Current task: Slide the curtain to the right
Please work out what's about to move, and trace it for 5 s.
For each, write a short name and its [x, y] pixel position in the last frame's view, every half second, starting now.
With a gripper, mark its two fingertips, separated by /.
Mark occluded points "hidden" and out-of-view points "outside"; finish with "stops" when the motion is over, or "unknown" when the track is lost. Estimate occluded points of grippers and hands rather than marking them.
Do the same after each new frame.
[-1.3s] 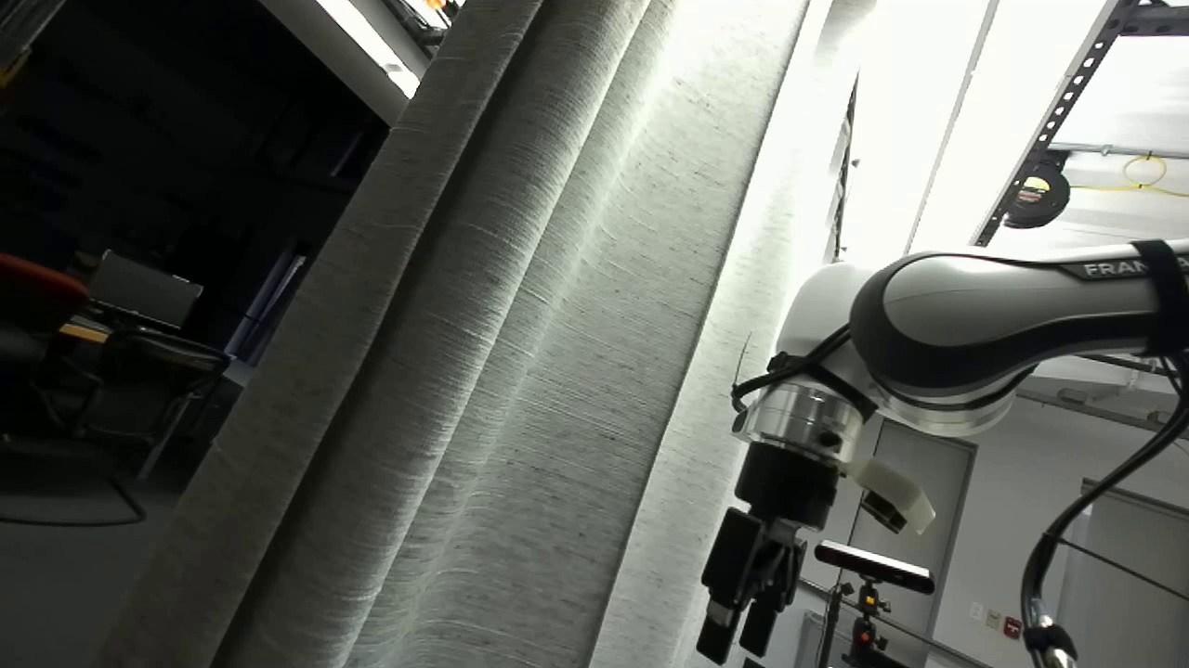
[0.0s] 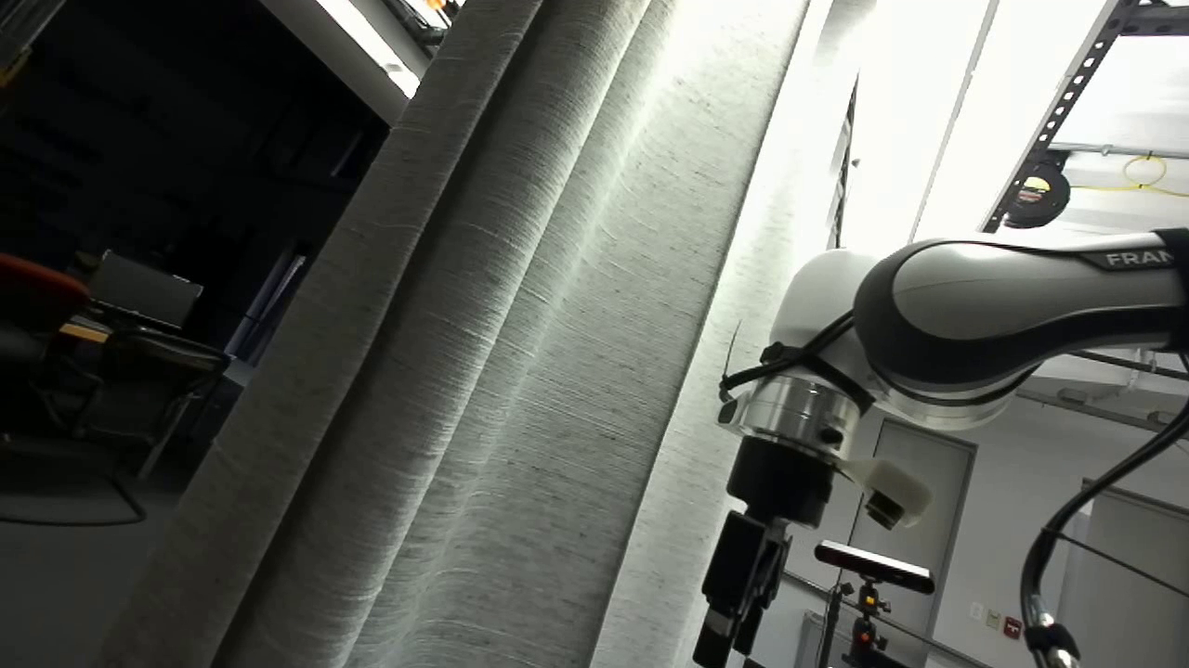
gray fabric curtain: [524, 341] [524, 341] [524, 341] [524, 341] [524, 341] [523, 341] [516, 341] [507, 341] [497, 341] stops
gripper: [736, 648]/[709, 666] outside outside outside [596, 659]/outside [419, 544]/[356, 608] [382, 387]/[304, 380] [393, 237]/[319, 169] [416, 81]/outside [391, 42]/outside [376, 62]/[369, 50]

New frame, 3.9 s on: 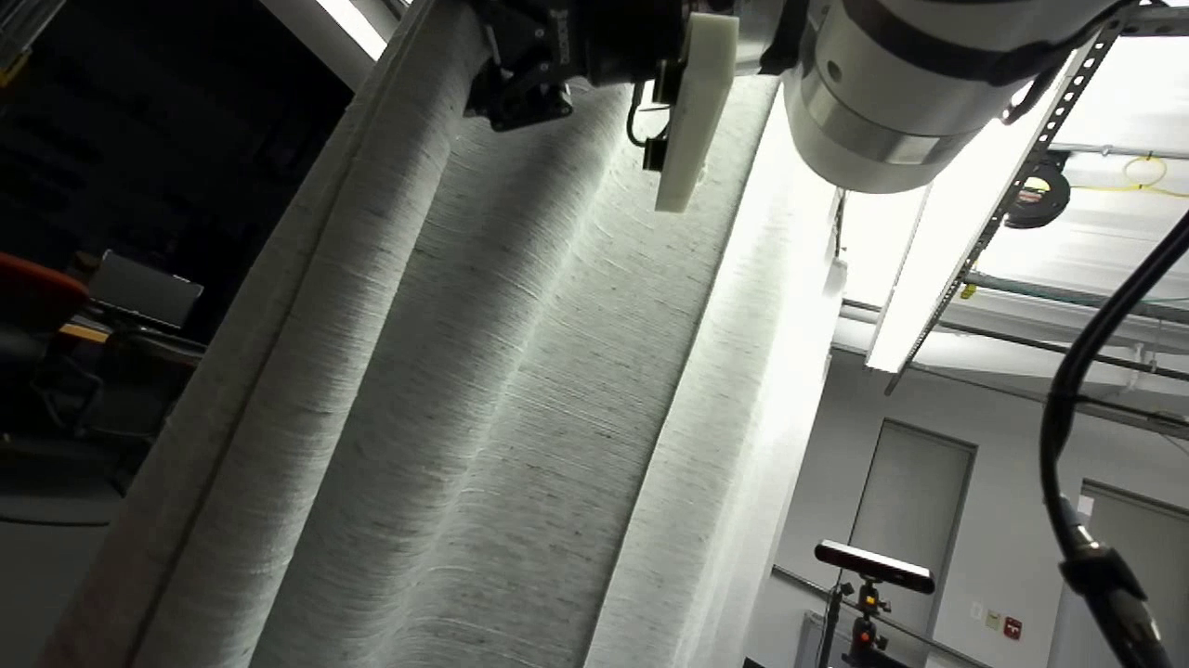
gray fabric curtain: [498, 341] [492, 340] [495, 340] [529, 344] [587, 356] [651, 362] [715, 362] [779, 362] [729, 354] [659, 361] [617, 371]
gripper: [414, 97]/outside [397, 44]/outside [374, 55]/[361, 34] [452, 158]/[450, 155] [559, 235]/[558, 233] [613, 285]/[612, 284] [680, 339]/[679, 338] [752, 389]/[751, 388] [664, 361]/[663, 360] [568, 306]/[567, 305] [572, 319]/[557, 302]

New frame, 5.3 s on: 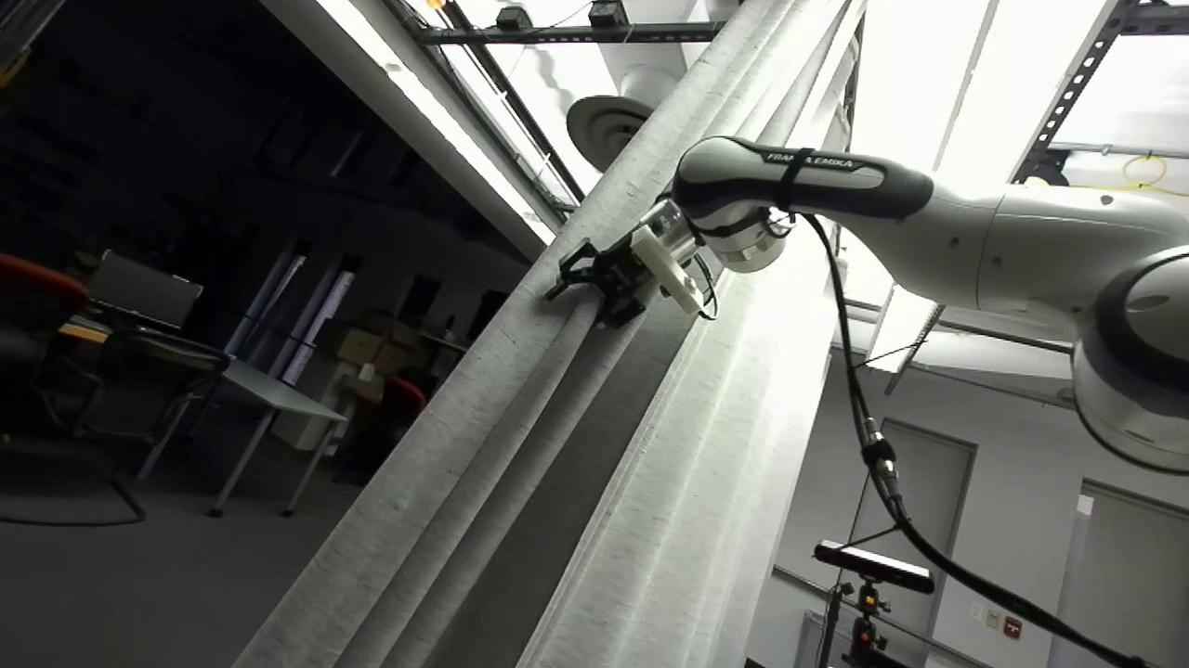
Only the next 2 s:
gray fabric curtain: [630, 367] [665, 356] [723, 351] [731, 349] [738, 347]
gripper: [581, 332]/[551, 303] [586, 352]/[544, 315] [602, 381]/[560, 347] [628, 407]/[588, 376] [628, 407]/[589, 376]

